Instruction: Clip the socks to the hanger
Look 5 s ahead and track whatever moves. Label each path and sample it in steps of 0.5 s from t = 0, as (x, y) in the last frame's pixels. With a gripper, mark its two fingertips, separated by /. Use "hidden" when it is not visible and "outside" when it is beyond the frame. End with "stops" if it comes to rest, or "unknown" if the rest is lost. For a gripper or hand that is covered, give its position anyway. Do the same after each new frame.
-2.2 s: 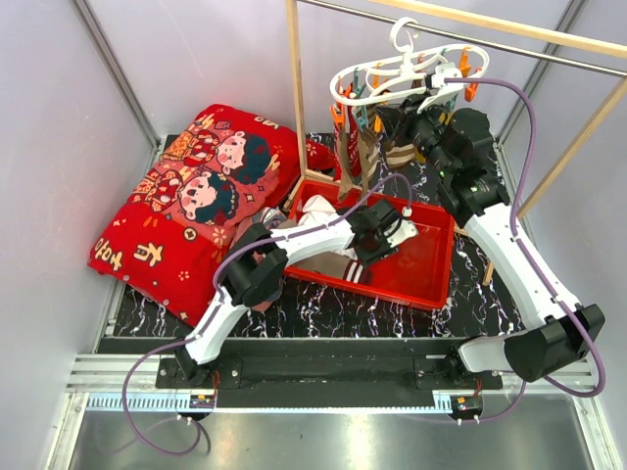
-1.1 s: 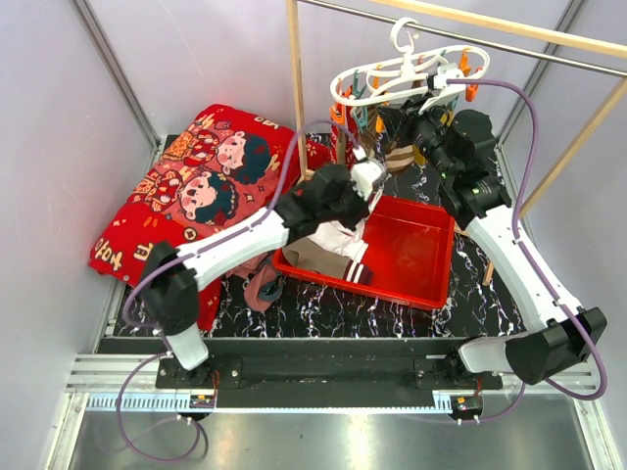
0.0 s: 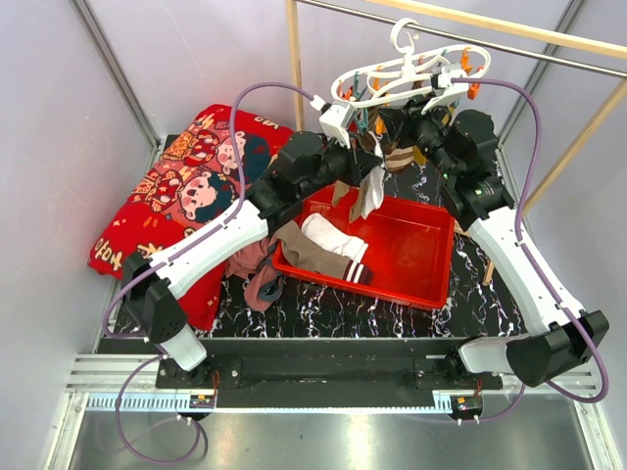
white plastic clip hanger: (410, 74) (410, 74) (410, 74) (410, 74) (411, 74) (411, 71) (405, 70) (398, 70) stops
white sock with black stripes: (372, 179) (374, 170) (374, 170) (373, 168) (385, 176) (373, 163) (360, 155) (348, 146) (348, 151) stops
robot's left gripper: (379, 158)/(379, 158) (382, 147)/(382, 147) (384, 146)/(384, 146) (383, 144)/(383, 144) (386, 137)/(386, 137) (381, 135)/(381, 135) (368, 131)/(368, 131) (350, 126)/(350, 126) stops
robot's right gripper: (383, 109)/(387, 108) (382, 109)/(386, 109) (382, 109)/(386, 108) (382, 109)/(386, 109) (382, 110)/(385, 109) (371, 120)/(398, 114) (402, 126)/(436, 118) (405, 122)/(433, 112) (396, 121)/(418, 108) (396, 114)/(420, 101) (395, 105)/(415, 93)

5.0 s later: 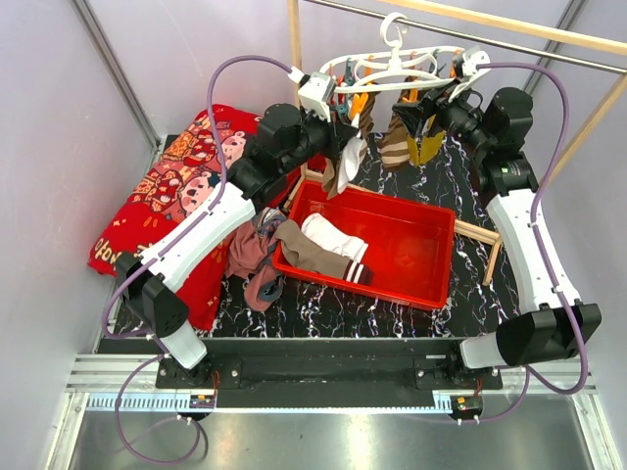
white sock with black stripes: (350, 155) (349, 156) (350, 155) (358, 150) (362, 147) (367, 147) stops
white sock with black stripes: (334, 238) (334, 238) (334, 238) (334, 238) (334, 238) (334, 238) (334, 238) (334, 238) (333, 237) (332, 234) (359, 227)
robot's left gripper: (354, 129)/(354, 129) (354, 129)/(354, 129) (353, 130)/(353, 130) (344, 126)/(357, 134) (347, 170)/(363, 192) (356, 234)/(362, 250) (366, 255)/(371, 263) (358, 255)/(364, 262) (359, 254)/(364, 259) (359, 253)/(359, 253) (374, 215)/(374, 215)
robot's right gripper: (395, 105)/(415, 93) (394, 104)/(409, 94) (399, 98)/(405, 94) (402, 104)/(407, 102) stops

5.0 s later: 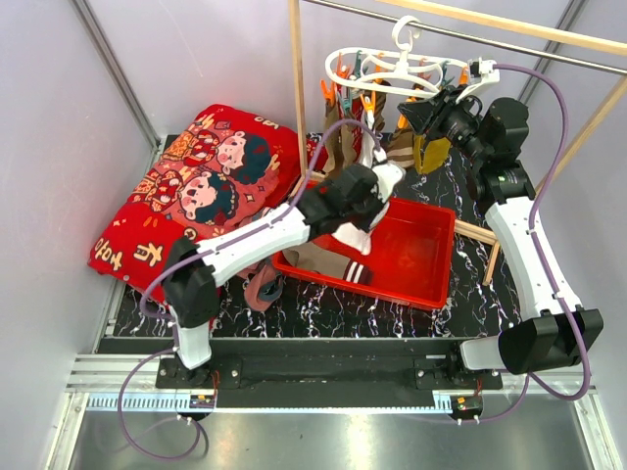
white sock with black stripes: (359, 228) (375, 189) (377, 167) (375, 163) (377, 161) (378, 160) (379, 162) (379, 167) (379, 168) (380, 164) (378, 161)
robot's left gripper: (374, 214)/(374, 214) (373, 170)/(373, 170) (379, 145)/(379, 145) (384, 136)/(384, 136) (386, 132)/(386, 132) (387, 132)/(387, 132) (387, 133)/(387, 133) (389, 133)/(389, 133) (388, 131)/(388, 131) (386, 131)/(386, 131) (383, 132)/(383, 132)

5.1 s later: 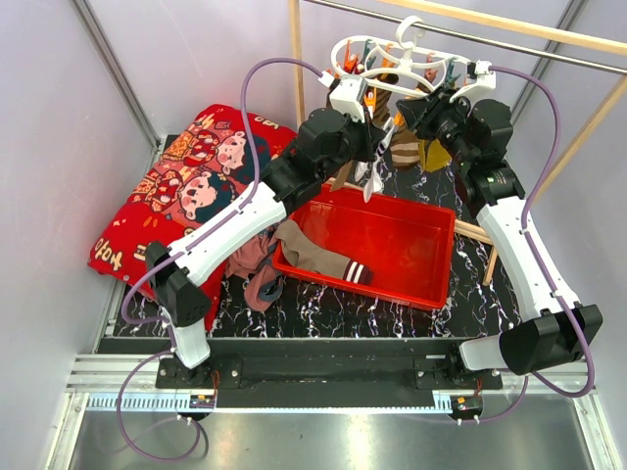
white sock with black stripes: (378, 161) (378, 162) (377, 160) (374, 162) (374, 166) (384, 163) (393, 149) (384, 141) (384, 143) (384, 142) (392, 146)
robot's left gripper: (383, 132)/(383, 132) (384, 133)/(384, 133) (384, 132)/(384, 132) (386, 129)/(386, 129) (389, 124)/(389, 124) (389, 122)/(389, 122) (382, 125)/(382, 125) (369, 119)/(369, 119) (369, 119)/(369, 119) (370, 119)/(370, 119) (367, 129)/(369, 129)
robot's right gripper: (401, 103)/(406, 104) (402, 103)/(407, 104) (402, 103)/(407, 104) (400, 104)/(406, 104) (399, 104)/(404, 105) (389, 113)/(410, 117) (405, 117)/(436, 116) (421, 125)/(446, 119) (417, 116)/(439, 108) (421, 111)/(436, 106) (428, 107)/(432, 107)

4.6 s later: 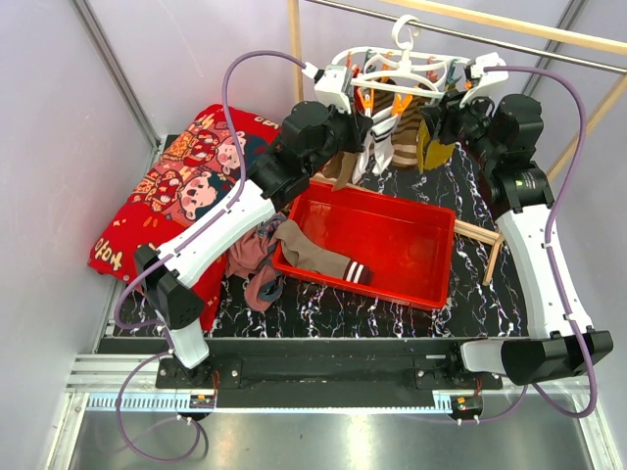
white sock with black stripes: (384, 141) (396, 148) (392, 153) (393, 150) (394, 151) (402, 156) (402, 157) (401, 155) (399, 147) (399, 147) (404, 152)
brown sock with striped maroon cuff: (319, 257) (319, 257) (319, 257) (319, 257) (319, 257) (324, 247) (355, 218) (383, 191) (398, 184) (396, 178) (390, 171)
robot's left gripper: (370, 120)/(370, 120) (360, 135)/(372, 139) (341, 180)/(362, 200) (349, 257)/(360, 272) (353, 265)/(358, 271) (356, 235)/(356, 235) (363, 198)/(363, 198) (386, 171)/(386, 171) (407, 154)/(407, 154) (400, 143)/(400, 143) (400, 136)/(400, 136)
robot's right gripper: (425, 108)/(435, 105) (426, 110)/(430, 110) (425, 113)/(429, 113) (425, 114)/(429, 114) (425, 114)/(429, 114) (425, 115)/(429, 115) (425, 115)/(429, 114) (423, 115)/(427, 115) stops

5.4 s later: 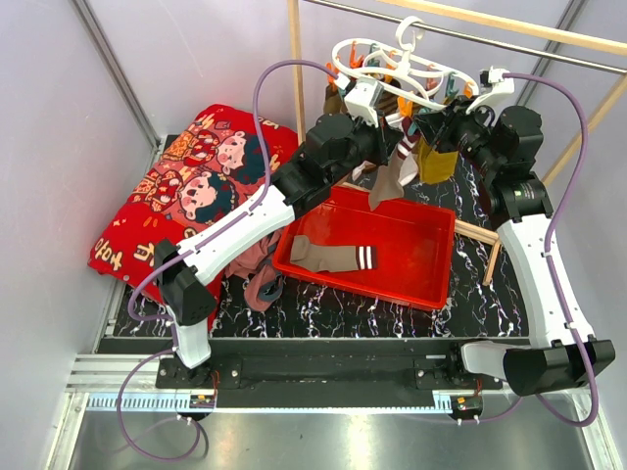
white sock with black stripes: (364, 146) (363, 143) (361, 139) (364, 139) (364, 140) (360, 143) (362, 143) hidden (354, 130) stops
white sock with black stripes: (404, 152) (400, 150) (398, 150) (399, 151) (399, 152) (396, 153) (397, 152) (390, 145) (384, 140) stops
brown sock with striped maroon cuff: (391, 170) (386, 165) (380, 157) (380, 156) (378, 158) (378, 166) (382, 165) (384, 170) (394, 171) (390, 172) (395, 170)
robot's left gripper: (401, 133)/(401, 133) (402, 131)/(402, 131) (390, 124)/(390, 124) (388, 125)/(388, 125) (387, 125)/(387, 125) (388, 125)/(388, 125) (388, 128)/(388, 128) (379, 136)/(385, 138) (350, 167)/(374, 186) (364, 253)/(376, 268) (366, 261)/(374, 271)
robot's right gripper: (418, 117)/(422, 117) (405, 123)/(429, 120) (428, 127)/(457, 122) (425, 130)/(452, 123) (422, 122)/(448, 114) (417, 117)/(445, 109) (425, 114)/(444, 109) (428, 114)/(433, 113) (421, 119)/(426, 119) stops

